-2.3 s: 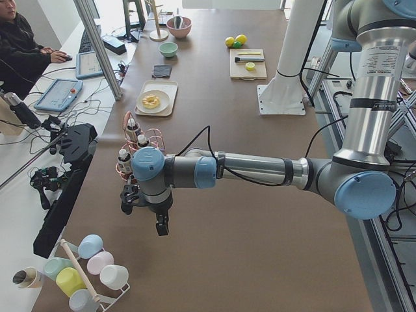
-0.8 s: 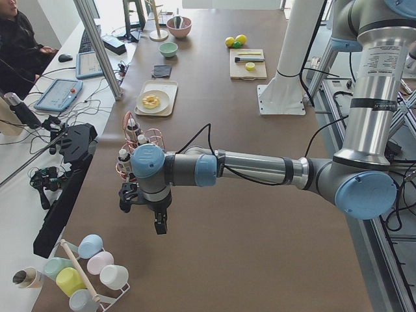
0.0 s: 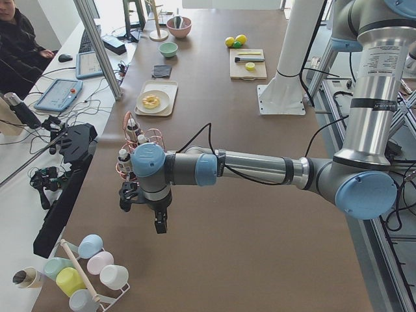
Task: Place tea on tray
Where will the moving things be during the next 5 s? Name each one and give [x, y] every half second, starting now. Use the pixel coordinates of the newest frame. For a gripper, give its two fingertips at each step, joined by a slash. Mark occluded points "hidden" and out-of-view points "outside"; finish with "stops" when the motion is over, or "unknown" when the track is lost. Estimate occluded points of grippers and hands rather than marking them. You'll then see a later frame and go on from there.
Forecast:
robot's left gripper: [164, 229]/[165, 205] [164, 229]/[165, 205] [162, 217]/[164, 194] [169, 163]/[171, 145] [165, 126]/[170, 111] [158, 124]/[164, 110] [155, 131]/[161, 117] [149, 142]/[157, 127] [144, 140]/[150, 125] [142, 140]/[148, 127] [141, 141]/[147, 130]

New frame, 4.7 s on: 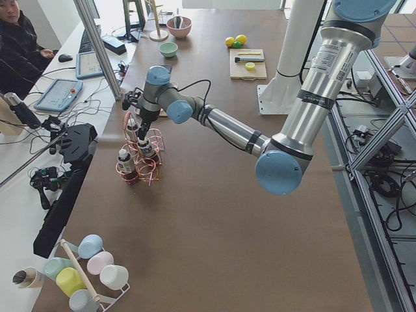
tea bottle with white cap: [148, 150] [148, 150] [148, 150] [148, 150] [147, 147] [146, 142] [145, 138] [155, 124] [167, 107] [189, 89] [199, 86]
robot's left gripper: [142, 140]/[147, 129] [140, 142]/[145, 131] [138, 143]/[143, 132] [139, 144]/[144, 134] [140, 145]/[144, 135] [139, 141]/[142, 135] [137, 128]/[140, 122] [140, 108]/[142, 102] [161, 91]/[162, 86] [186, 77]/[187, 72] [203, 65]/[204, 61]

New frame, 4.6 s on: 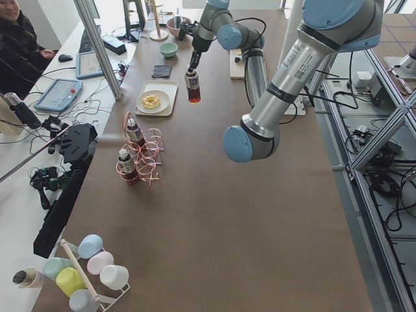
tea bottle with white cap: [192, 86] [200, 85] [207, 85] [212, 84] stops
robot's left gripper: [189, 74]/[190, 69] [204, 65]/[205, 61] [208, 68]/[209, 65] [212, 74]/[213, 71] [213, 76]/[213, 72] [212, 75]/[214, 68] [203, 78]/[205, 68] [187, 92]/[188, 80] [180, 130]/[179, 118] [163, 177]/[165, 161] [160, 219]/[162, 197]
robot's right gripper: [205, 3]/outside [205, 3]/outside [205, 2]/outside [205, 2]/outside [205, 2]/outside [205, 1]/outside outside outside [189, 6]/[189, 2] [186, 26]/[185, 21] [189, 47]/[190, 41]

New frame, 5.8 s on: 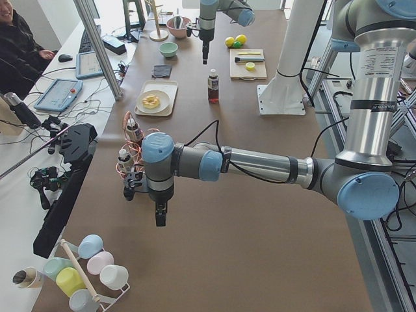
tea bottle with white cap: [213, 87] [213, 87] [213, 87] [213, 87] [211, 85] [208, 84] [205, 81] [188, 70] [177, 71] [165, 72] [158, 74]
robot's left gripper: [162, 224]/[164, 202] [160, 224]/[162, 202] [160, 225]/[162, 203] [160, 226]/[162, 204] [160, 227]/[162, 204] [161, 228]/[163, 206] [161, 229]/[163, 206] [160, 228]/[162, 205] [158, 226]/[160, 203] [151, 226]/[154, 204] [147, 227]/[150, 204]
robot's right gripper: [205, 67]/[206, 58] [210, 74]/[210, 65] [211, 77]/[210, 68] [210, 77]/[210, 70] [213, 79]/[212, 72] [212, 78]/[212, 74] [205, 69]/[205, 66] [187, 58]/[187, 55] [166, 54]/[166, 51] [157, 60]/[158, 57] [156, 64]/[156, 61]

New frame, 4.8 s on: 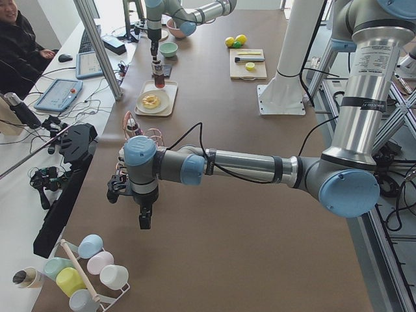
robot's left gripper: [147, 227]/[151, 204] [147, 227]/[150, 204] [147, 227]/[150, 204] [146, 227]/[149, 204] [151, 234]/[153, 211] [157, 239]/[157, 215] [160, 236]/[160, 212] [162, 234]/[162, 210] [166, 236]/[165, 212] stops
robot's right gripper: [156, 63]/[156, 60] [157, 65]/[157, 62] [157, 66]/[157, 61] [159, 54]/[161, 46] [175, 34]/[177, 25] [190, 19]/[190, 10] [200, 13]/[200, 7] [204, 9]/[205, 4] stops

